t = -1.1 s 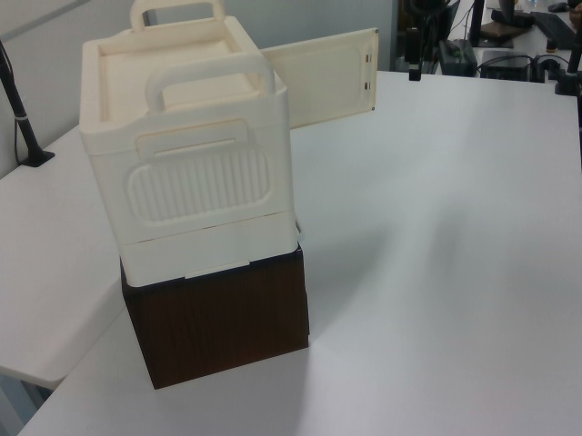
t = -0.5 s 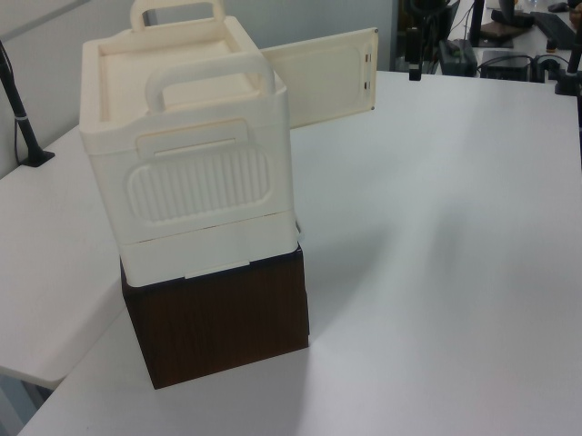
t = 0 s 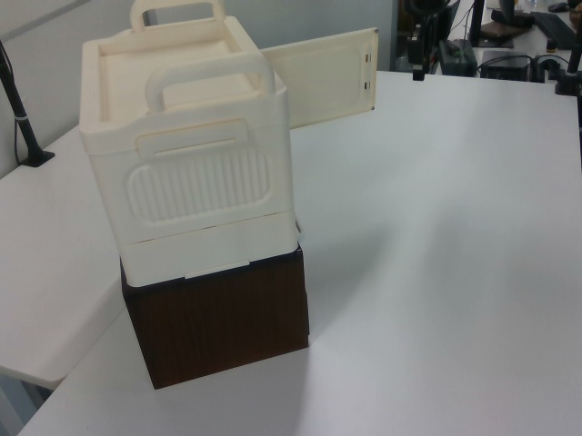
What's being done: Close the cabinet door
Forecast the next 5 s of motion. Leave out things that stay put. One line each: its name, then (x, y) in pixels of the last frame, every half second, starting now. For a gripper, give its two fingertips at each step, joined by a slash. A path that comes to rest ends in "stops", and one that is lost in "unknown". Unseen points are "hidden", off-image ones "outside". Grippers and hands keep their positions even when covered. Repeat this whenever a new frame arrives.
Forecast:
cream cabinet door: (319, 80) (319, 80) (319, 80) (319, 80) (320, 81) (328, 95) (313, 116) (292, 125) (277, 127) stops
gripper: (424, 73)/(419, 80) (422, 76)/(421, 77) (424, 62)/(424, 62) (386, 43)/(386, 44) (351, 31)/(350, 31) (326, 56)/(326, 56) (324, 54)/(324, 54) (308, 95)/(308, 95) (275, 108)/(275, 108) (279, 108)/(279, 108) (341, 104)/(341, 104)

